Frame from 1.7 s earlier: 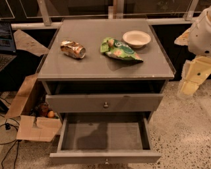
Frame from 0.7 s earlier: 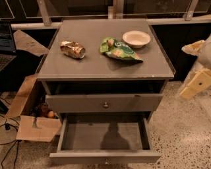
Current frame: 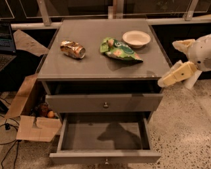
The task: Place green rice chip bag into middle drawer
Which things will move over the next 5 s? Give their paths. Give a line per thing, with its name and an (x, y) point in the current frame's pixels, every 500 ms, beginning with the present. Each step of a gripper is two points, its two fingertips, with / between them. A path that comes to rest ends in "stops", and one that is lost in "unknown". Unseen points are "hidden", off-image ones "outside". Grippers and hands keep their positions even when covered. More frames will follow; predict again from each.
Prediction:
robot gripper: (160, 84)/(173, 44) (155, 79)/(170, 41) (149, 77)/(168, 43) (143, 76)/(165, 45) (134, 71)/(157, 44) (127, 69)/(149, 44) (122, 68)/(144, 44) (118, 67)/(139, 45) (115, 67)/(136, 45) (113, 67)/(132, 45) (112, 65)/(129, 45)

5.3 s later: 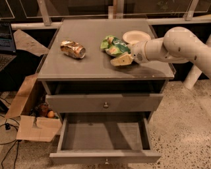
green rice chip bag: (118, 48) (116, 47) (116, 47) (116, 47) (118, 48) (126, 49) (131, 51) (134, 56) (136, 58) (136, 62) (140, 68)
robot gripper: (112, 62)/(127, 46) (115, 57)/(123, 49) (116, 55)/(122, 50) (117, 55)/(122, 50) (121, 55)/(127, 50) (131, 57)/(135, 51) (138, 61)/(142, 53) (141, 67)/(145, 58) (143, 69)/(147, 60) (143, 73)/(147, 65) (146, 81)/(151, 72)

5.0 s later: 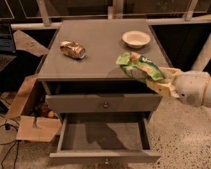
green rice chip bag: (140, 68) (143, 78) (143, 86) (141, 94) (136, 105) (135, 115) (134, 122) (133, 123) (131, 127) (128, 130) (125, 129)
robot gripper: (146, 81)/(151, 72) (150, 93)/(155, 84) (150, 101)/(156, 91) (149, 109)/(154, 99) (146, 119)/(150, 110) (144, 129)/(148, 119) (142, 134)/(146, 125) (141, 136)/(145, 127) (139, 138)/(142, 130) (135, 139)/(138, 132) (130, 136)/(133, 130)

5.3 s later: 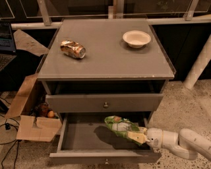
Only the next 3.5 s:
robot gripper: (127, 134)/(130, 128) (126, 133)/(129, 127) (126, 132)/(129, 127) (125, 132)/(128, 127) (125, 131)/(128, 126) (125, 131)/(128, 126) (125, 131)/(128, 126) (123, 133)/(127, 126)

